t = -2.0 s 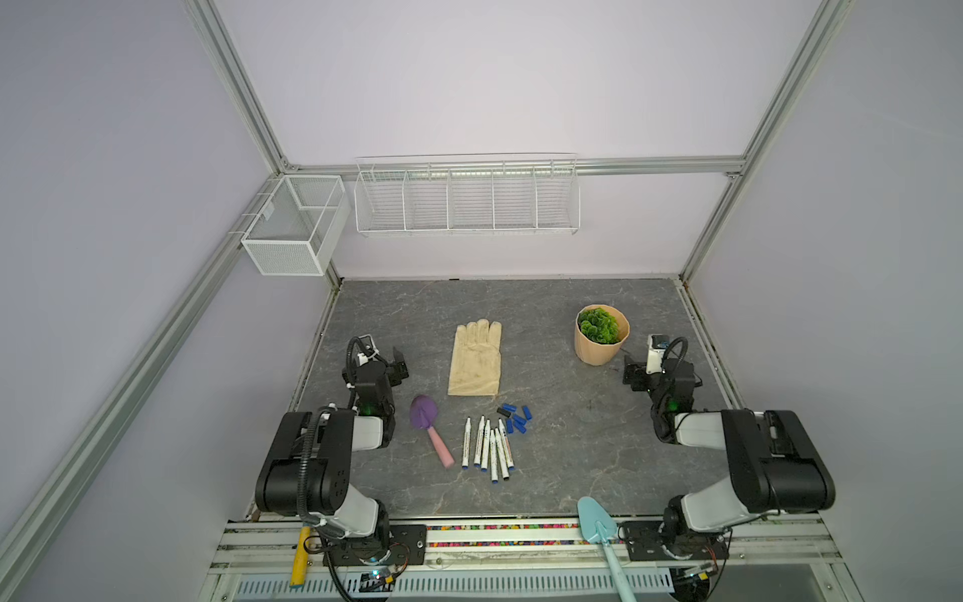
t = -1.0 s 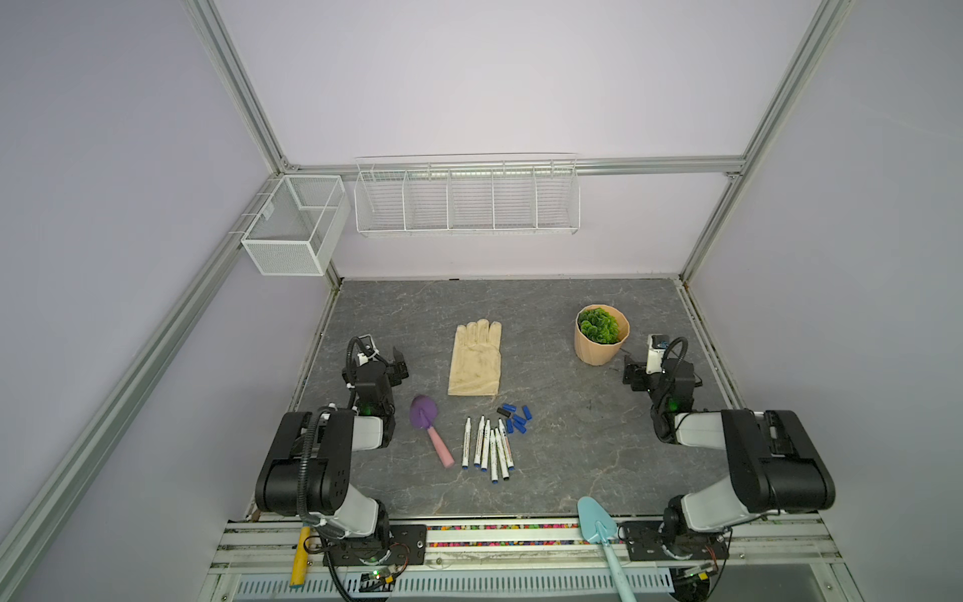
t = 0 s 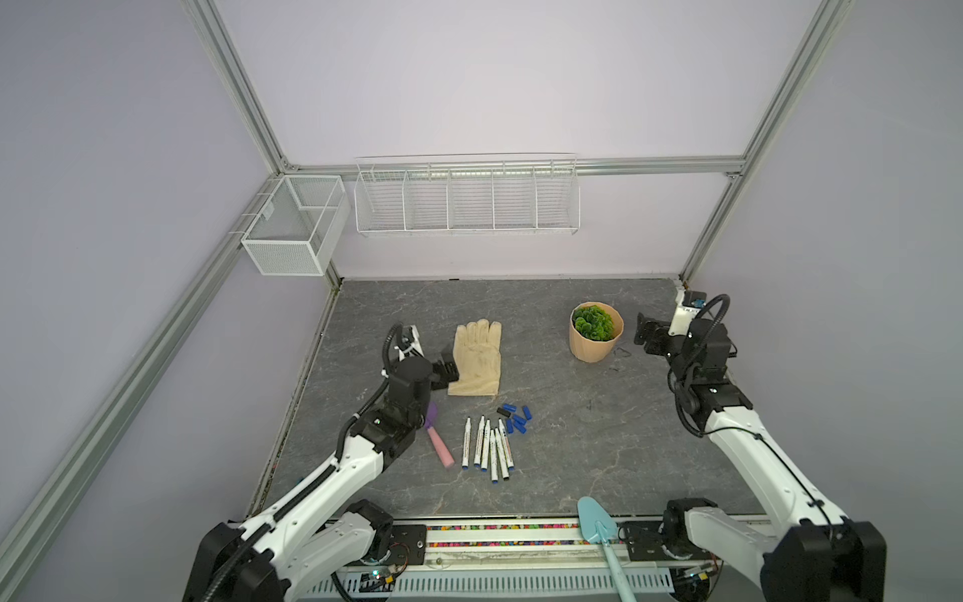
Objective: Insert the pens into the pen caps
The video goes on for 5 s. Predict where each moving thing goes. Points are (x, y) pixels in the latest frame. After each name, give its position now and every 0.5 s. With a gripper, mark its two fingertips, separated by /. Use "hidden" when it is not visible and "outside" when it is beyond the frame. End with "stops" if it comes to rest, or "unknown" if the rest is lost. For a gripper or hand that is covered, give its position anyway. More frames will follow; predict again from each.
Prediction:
white marker pen: (466, 442) (466, 442) (466, 442) (466, 442) (466, 442) (472, 424) (472, 401) (479, 398) (488, 396) (495, 396) (496, 396)
left gripper: (411, 345)/(450, 346) (456, 436)/(474, 439) (457, 444)/(472, 445) (459, 445)/(472, 445) (461, 445)/(470, 445) (468, 427)/(477, 427) (469, 409)/(478, 409) (476, 405)/(485, 405) (485, 401)/(494, 401) (492, 399)/(501, 399) (493, 399)/(502, 399)
right gripper: (640, 315)/(676, 318) (602, 336)/(629, 334) (581, 342)/(600, 342) (578, 345)/(595, 345) (579, 346)/(594, 346) (553, 358)/(566, 355) (503, 386)/(511, 380) (500, 381)/(509, 375) (500, 376)/(509, 371) stops

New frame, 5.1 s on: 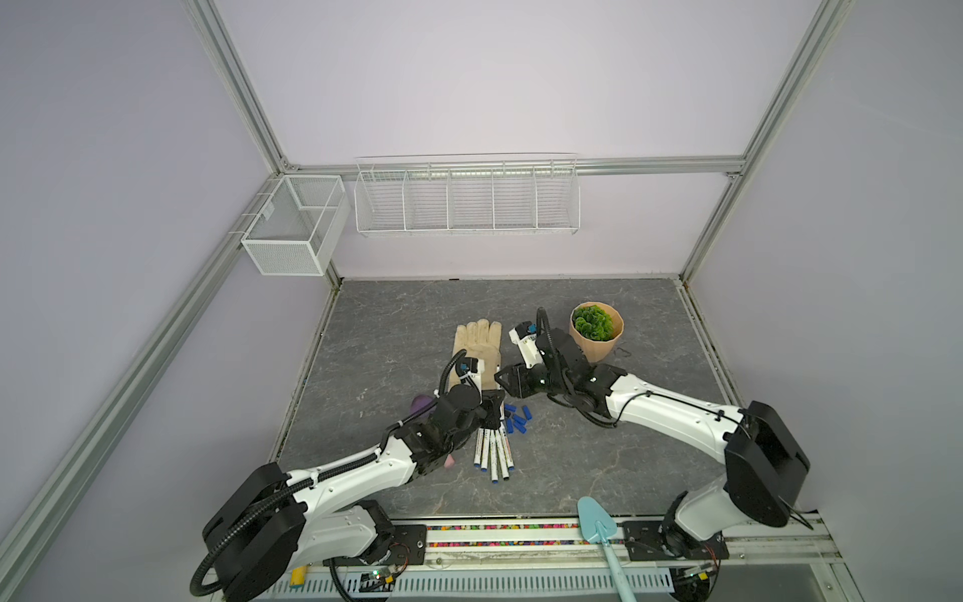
right gripper: (494, 376)/(503, 372) (492, 380)/(501, 374) (492, 380)/(501, 375) (497, 375)/(507, 370) (503, 372)/(514, 366) (504, 372)/(514, 366) (503, 372)/(513, 366) (527, 370)/(536, 366) (521, 409)/(530, 406) stops

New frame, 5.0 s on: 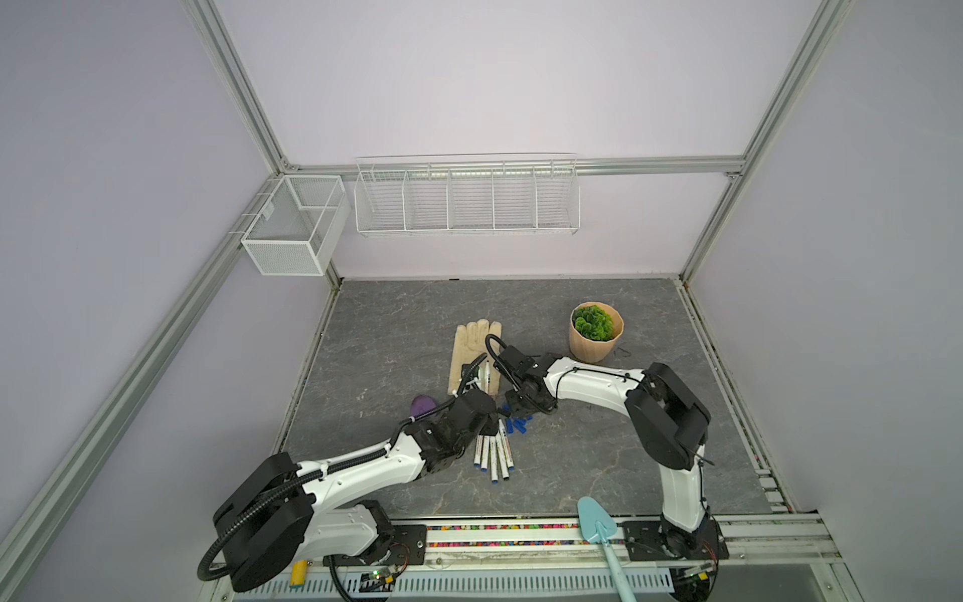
white marker pen: (487, 388) (495, 389) (515, 396) (519, 396) (518, 396) (519, 399) (516, 405) (510, 414) (509, 417) (504, 417) (501, 419)
blue pen cap: (527, 417) (527, 404) (532, 369) (529, 364) (527, 365) (527, 371) (524, 380) (518, 391) (518, 396) stops
left gripper: (483, 402)/(492, 402) (490, 402)/(499, 403) (509, 406)/(518, 409) (512, 406)/(521, 409) (512, 407)/(521, 410) (512, 409)/(521, 412) (510, 415)/(519, 418) (504, 424)/(513, 427) (502, 427)/(510, 430) (495, 426)/(502, 431) (492, 426)/(499, 432)
right gripper: (519, 417)/(530, 414) (524, 403)/(532, 400) (529, 362)/(535, 360) (526, 357)/(532, 355) (524, 358)/(530, 356) (524, 364)/(530, 362) (522, 371)/(527, 368) (516, 380)/(521, 376) (518, 387)/(522, 383) stops

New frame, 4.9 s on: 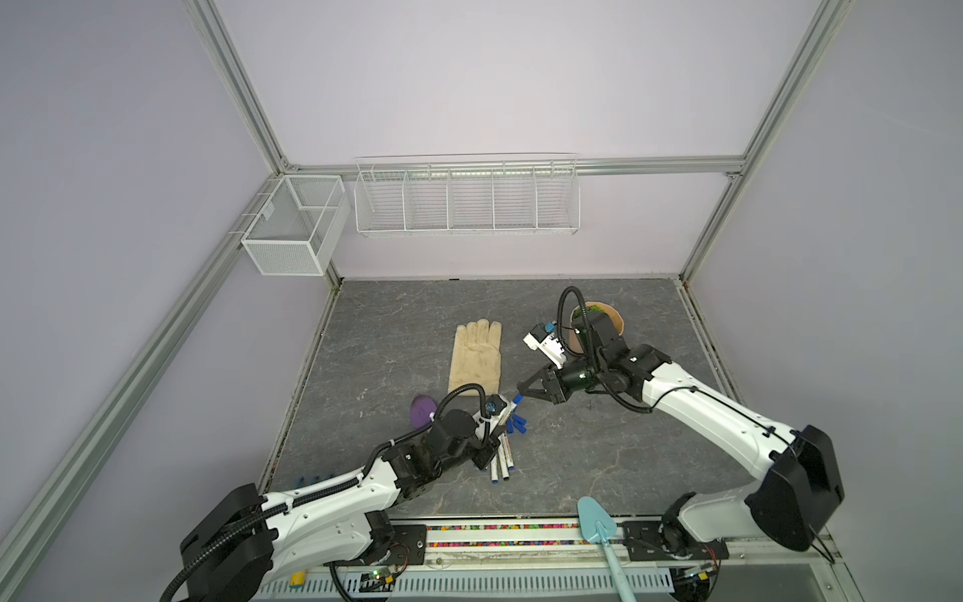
white marker pen: (501, 418) (500, 422) (498, 426) (496, 427) (506, 417) (519, 402) (498, 373) (466, 378) hidden (476, 375) (476, 375)
blue pen cap: (518, 399) (516, 405) (513, 406) (508, 408) (521, 397) (531, 379) (501, 348) (466, 354) hidden (474, 357) (474, 357)
left gripper: (492, 426)/(500, 432) (491, 428)/(498, 434) (489, 430)/(497, 436) (488, 433)/(495, 438) (497, 426)/(504, 430) (510, 411)/(519, 415) (492, 384)/(503, 384) (462, 384)/(471, 384) (472, 389)/(485, 389) (478, 419)/(493, 420) (474, 431)/(489, 433)
right gripper: (518, 391)/(521, 387) (515, 398)/(519, 393) (512, 399)/(516, 394) (507, 400)/(511, 396) (521, 388)/(524, 384) (543, 379)/(548, 375) (555, 376)/(560, 372) (561, 379)/(566, 375) (561, 383)/(566, 378) stops

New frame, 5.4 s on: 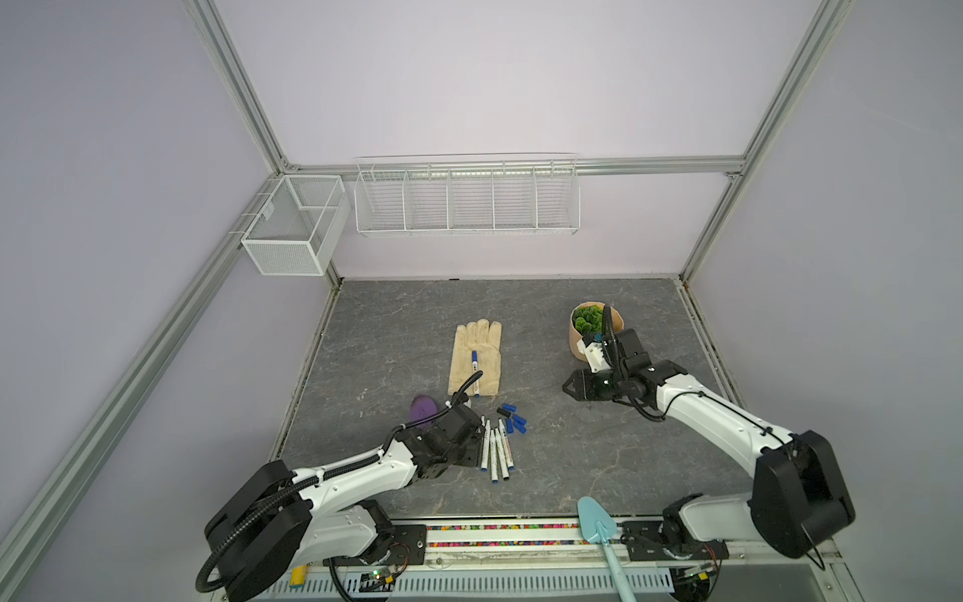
white marker pen: (480, 441) hidden hidden (482, 413) (499, 400) (502, 406) (502, 403) (502, 402) (503, 402) (494, 401) (484, 400)
left gripper: (471, 441)/(486, 442) (473, 442)/(484, 443) (475, 441)/(483, 443) (479, 420)/(488, 421) (494, 405)/(503, 407) (498, 407)/(507, 409) (498, 405)/(508, 406) (498, 404)/(509, 405) (498, 405)/(508, 406) (491, 406)/(500, 407) (481, 408)/(490, 408)
right gripper: (561, 390)/(566, 385) (561, 390)/(566, 385) (561, 390)/(566, 385) (549, 388)/(553, 383) (512, 386)/(517, 382) (498, 386)/(503, 380) (498, 388)/(503, 382) (499, 390)/(504, 384) (504, 391)/(509, 386) (515, 392)/(520, 388) (516, 417)/(524, 414)

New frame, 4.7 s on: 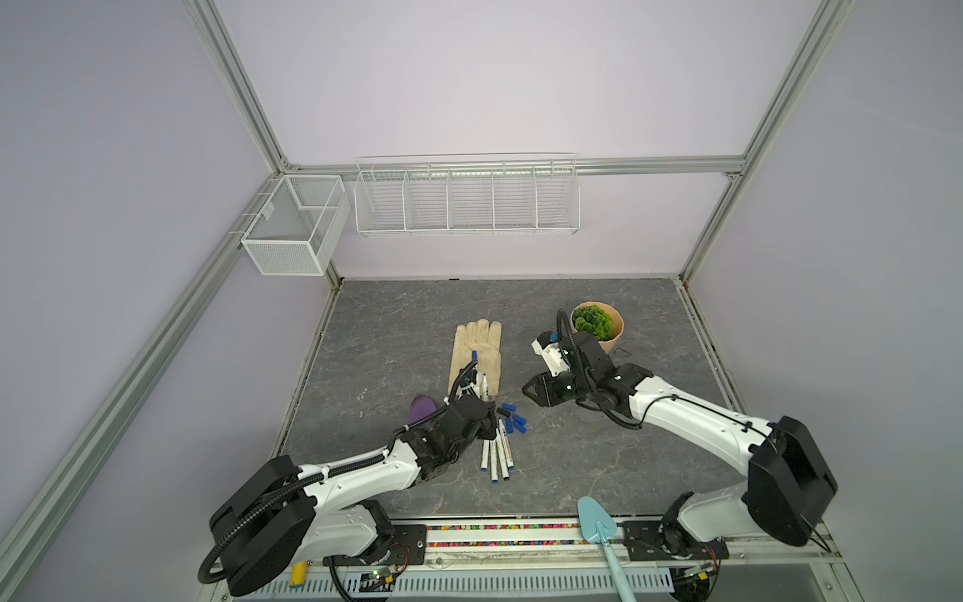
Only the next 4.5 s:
white marker pen: (486, 400) (483, 400) (483, 400) (485, 401) (489, 403) (498, 408) (506, 413) stops
blue pen cap: (509, 426) (509, 426) (509, 426) (509, 426) hidden hidden (522, 372) (513, 380) stops
left gripper: (483, 408)/(492, 408) (480, 408)/(489, 408) (480, 408)/(489, 408) (481, 408)/(490, 408) (485, 409)/(494, 409) (493, 412)/(502, 413) (502, 416)/(511, 417) stops
right gripper: (522, 393)/(527, 388) (512, 427)/(521, 425) (504, 423)/(514, 421) (510, 418)/(517, 417) (524, 410)/(530, 408) (525, 385)/(531, 383) (517, 364)/(523, 361) (507, 371)/(513, 368) stops

